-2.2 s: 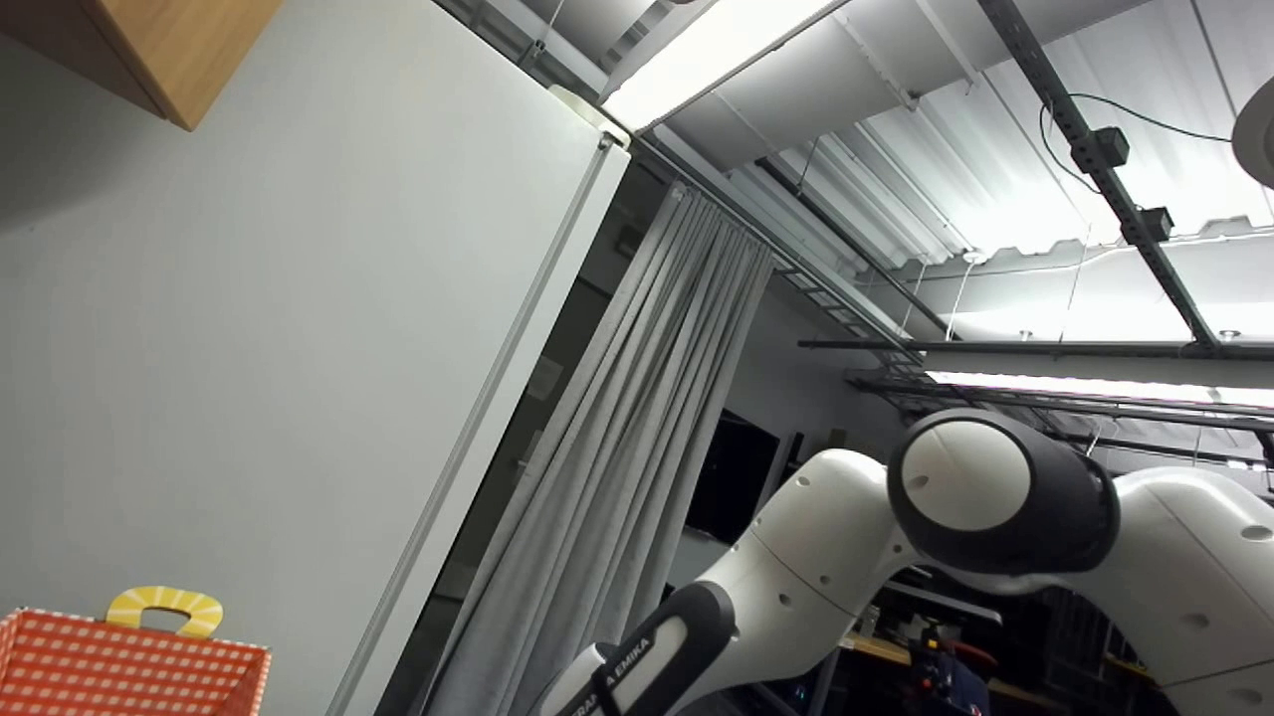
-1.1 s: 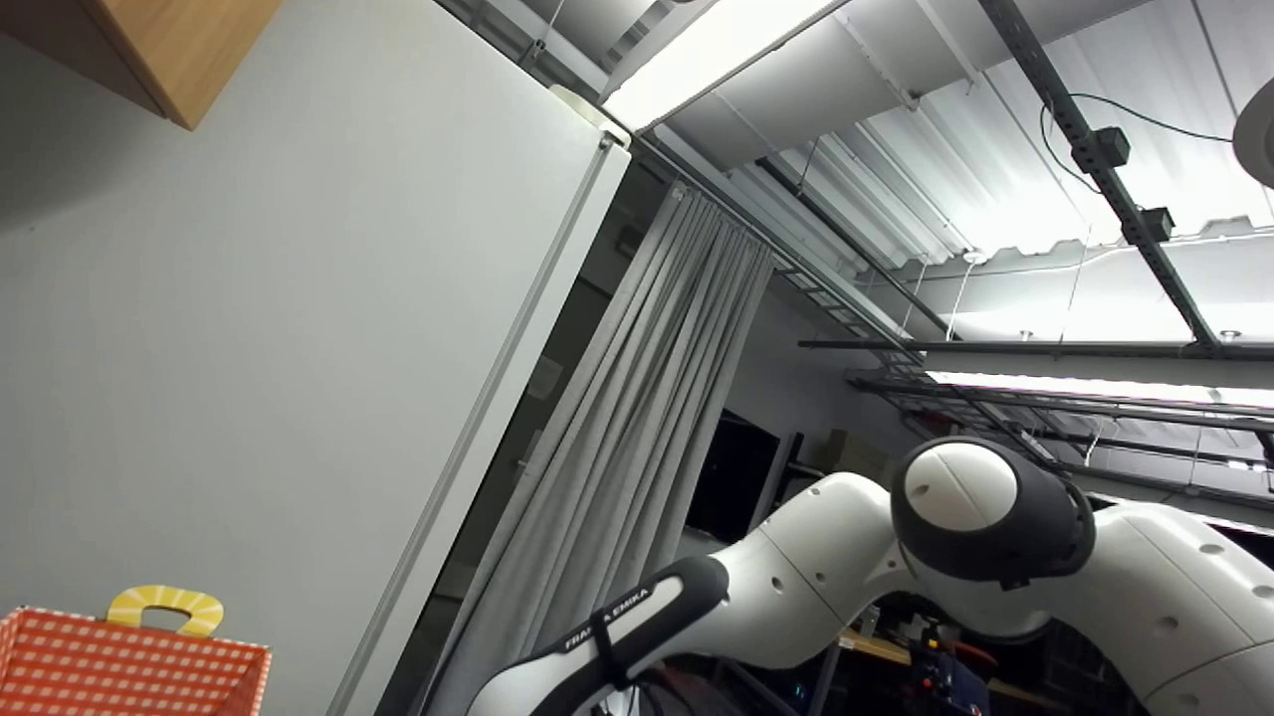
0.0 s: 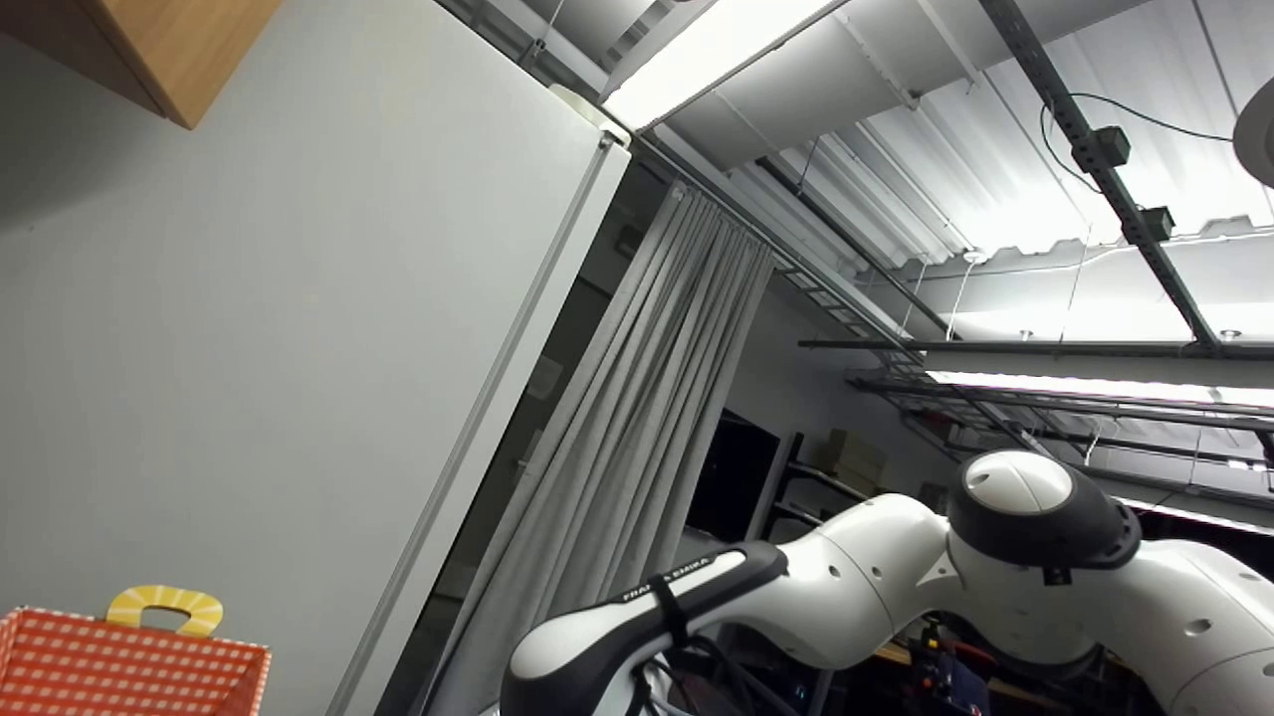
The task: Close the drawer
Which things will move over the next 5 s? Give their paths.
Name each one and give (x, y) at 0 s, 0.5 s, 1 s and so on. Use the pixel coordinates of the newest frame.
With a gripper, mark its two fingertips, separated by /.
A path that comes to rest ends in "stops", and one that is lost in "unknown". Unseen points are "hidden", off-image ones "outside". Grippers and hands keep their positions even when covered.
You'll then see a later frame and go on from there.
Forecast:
gripper: outside outside outside outside outside outside outside (436, 695)/(436, 695) (465, 700)/(465, 700) (479, 710)/(461, 704) (510, 706)/(469, 693)

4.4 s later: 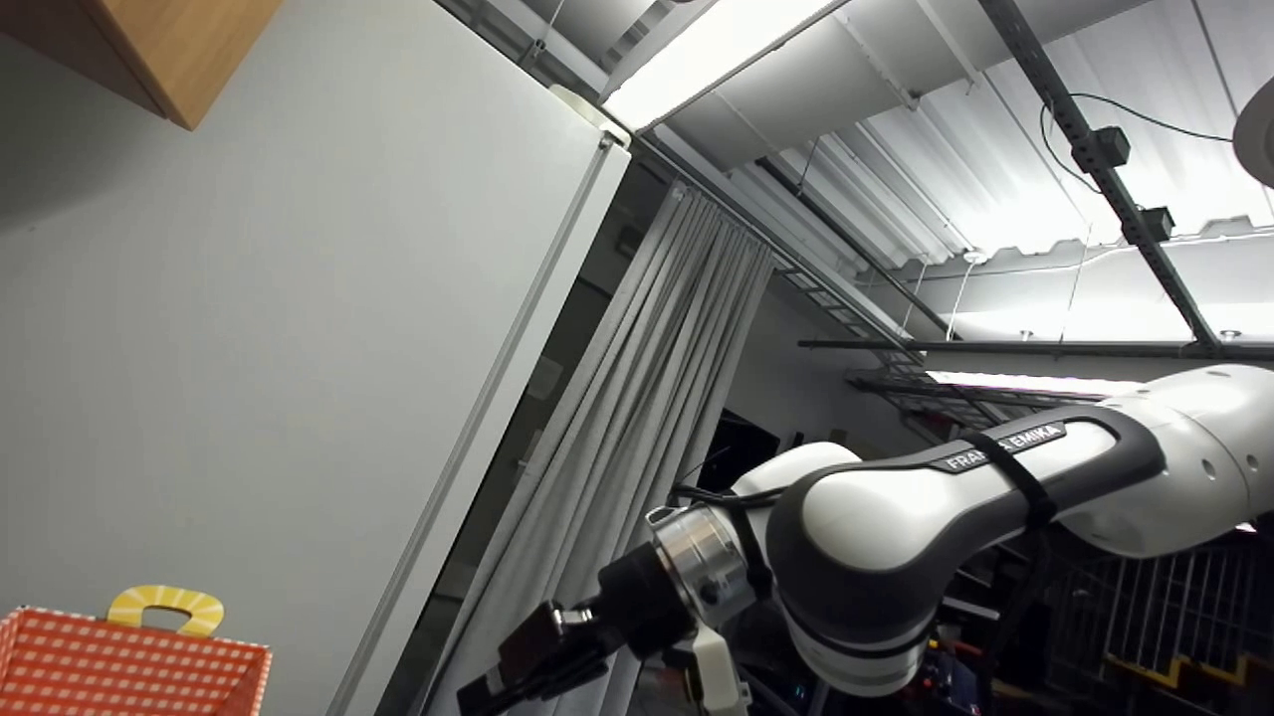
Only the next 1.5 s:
gripper: (474, 708)/(462, 704) (504, 708)/(467, 696) (518, 706)/(473, 693) (519, 711)/(474, 700)

